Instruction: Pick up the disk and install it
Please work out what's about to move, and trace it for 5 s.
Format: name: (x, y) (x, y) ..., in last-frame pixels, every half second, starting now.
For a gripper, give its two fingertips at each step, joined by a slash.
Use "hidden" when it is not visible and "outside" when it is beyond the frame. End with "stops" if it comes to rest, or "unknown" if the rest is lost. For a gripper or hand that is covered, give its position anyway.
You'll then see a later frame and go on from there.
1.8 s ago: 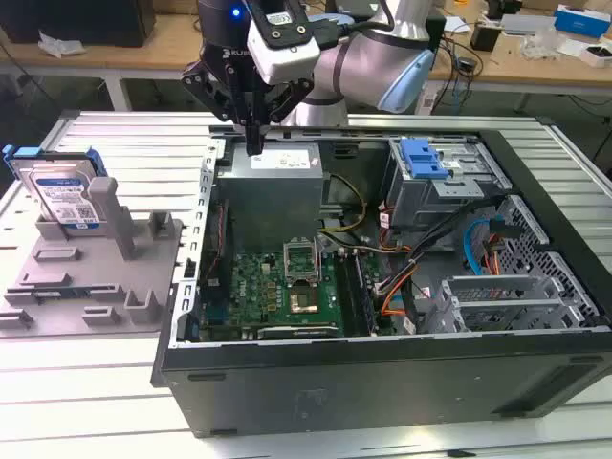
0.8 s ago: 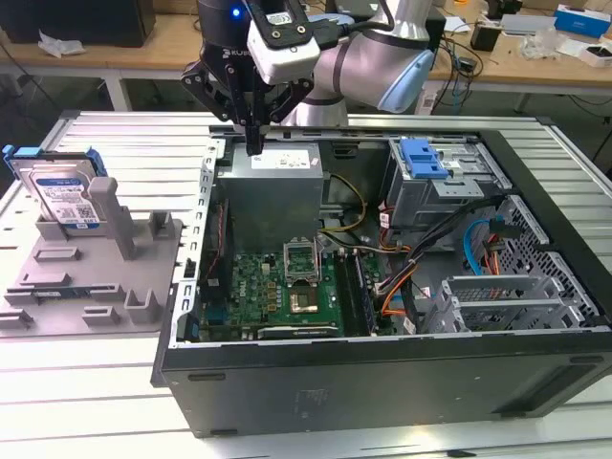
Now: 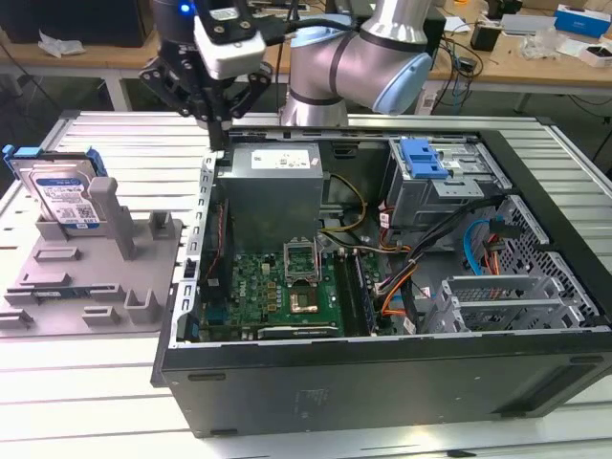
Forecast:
gripper: (219, 146)/(218, 146) (199, 144)/(198, 144) (179, 141)/(178, 141) (163, 138)/(162, 138) (141, 134)/(140, 133) (129, 131)/(128, 131) (113, 128)/(113, 128) (100, 125)/(99, 125) (86, 122)/(86, 122) (76, 120)/(76, 120) (76, 120)/(76, 120)

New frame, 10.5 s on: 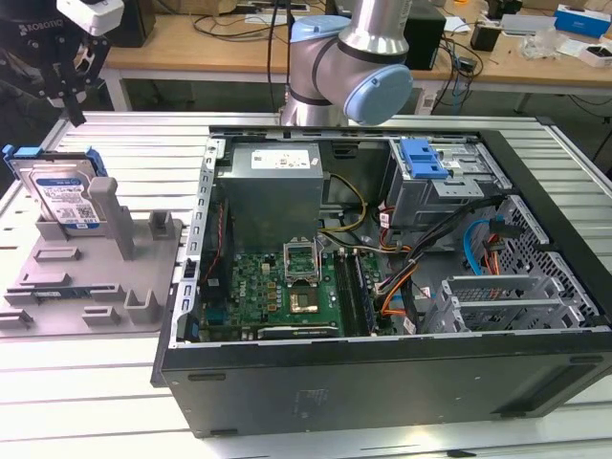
gripper: (72, 121)/(71, 121) (71, 121)/(71, 121) (70, 122)/(70, 123) (74, 121)/(66, 125) (79, 117)/(59, 129) (80, 115)/(57, 131) (78, 115)/(59, 132) stops

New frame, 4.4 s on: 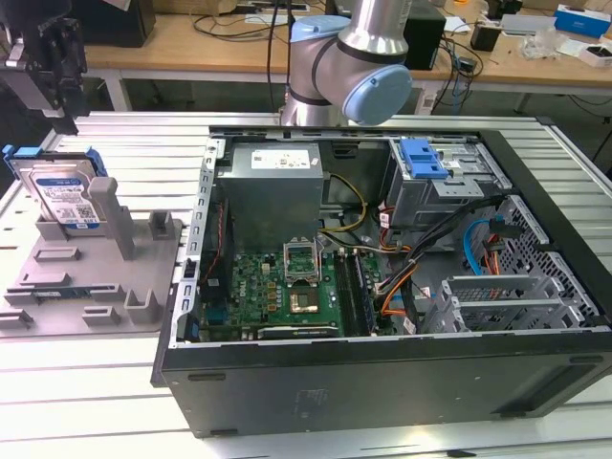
gripper: (75, 116)/(63, 132) (75, 114)/(64, 131) (77, 114)/(67, 130) (78, 115)/(68, 131) (64, 115)/(53, 132) (46, 115)/(34, 131) (45, 114)/(33, 130) (41, 114)/(29, 130) (40, 114)/(28, 130) (39, 116)/(27, 132) (33, 116)/(20, 132)

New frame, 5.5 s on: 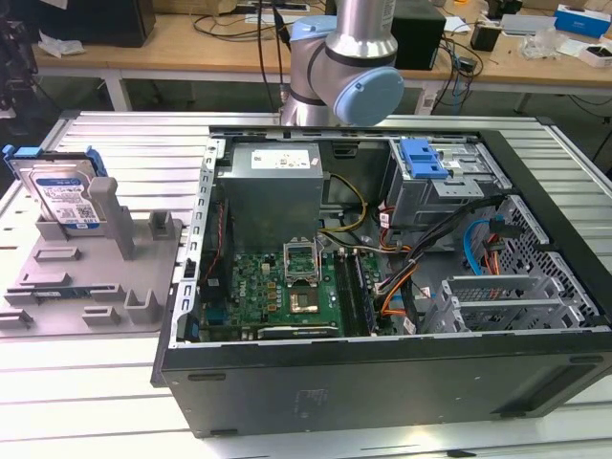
gripper: (31, 117)/(18, 133) (30, 118)/(17, 134) (28, 119)/(15, 135) (28, 119)/(15, 135) (28, 123)/(15, 139) (29, 127)/(16, 144) (31, 132)/(19, 149) (33, 137)/(21, 153) (33, 141)/(21, 158) (35, 145)/(23, 162) (35, 146)/(23, 163)

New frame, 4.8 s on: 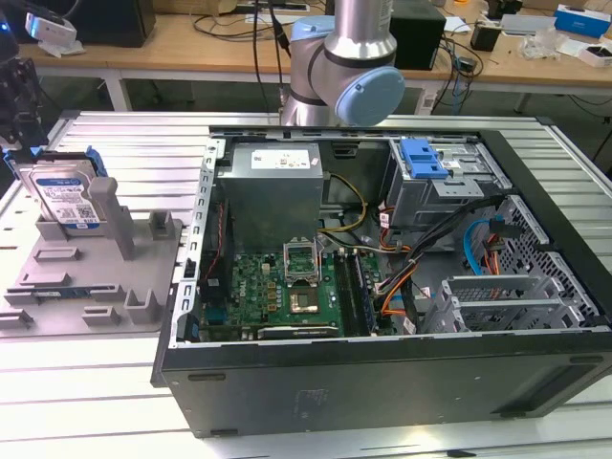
gripper: (35, 146)/(23, 163) (36, 147)/(24, 164) (37, 150)/(26, 167) (37, 151)/(26, 168) (37, 152)/(26, 169) (38, 154)/(26, 171) (38, 155)/(26, 172) (39, 156)/(28, 173) (40, 158)/(29, 175) stops

